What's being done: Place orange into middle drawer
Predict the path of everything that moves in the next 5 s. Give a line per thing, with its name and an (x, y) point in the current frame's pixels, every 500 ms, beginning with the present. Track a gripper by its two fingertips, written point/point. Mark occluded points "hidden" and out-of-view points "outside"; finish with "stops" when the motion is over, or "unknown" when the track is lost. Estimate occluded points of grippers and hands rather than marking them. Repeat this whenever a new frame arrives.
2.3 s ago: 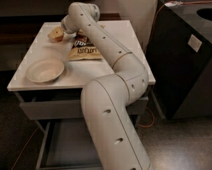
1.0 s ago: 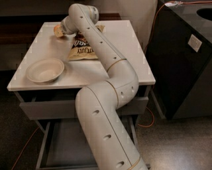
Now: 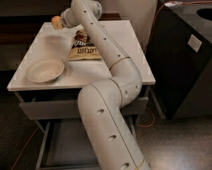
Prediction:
orange: (57, 22) (57, 18) (57, 17) (60, 4) (64, 11) (67, 21) (66, 24) (68, 32) (75, 45) (79, 59) (79, 67)
robot gripper: (54, 27)/(58, 20) (53, 23)/(58, 17) (53, 23)/(58, 16) (56, 8)/(62, 4) (60, 16)/(66, 10) (62, 30)/(69, 21) (61, 33)/(68, 23) (63, 41)/(70, 30) (70, 55)/(77, 43) (75, 69)/(80, 56) (77, 76)/(80, 63)

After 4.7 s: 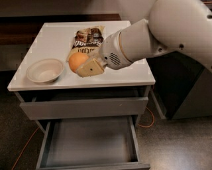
orange: (79, 63) (79, 69) (82, 81) (89, 95) (98, 107) (100, 113) (100, 118) (99, 124) (97, 133) (97, 141) (98, 146)
robot gripper: (77, 72)/(80, 59) (77, 78)/(80, 65) (82, 90)/(83, 77) (90, 104)/(90, 90) (99, 115)/(98, 101) (101, 121)/(100, 107) (101, 126)/(101, 111) (100, 132)/(99, 117) (98, 140)/(98, 126) (98, 148)/(98, 134) (98, 153)/(99, 139)

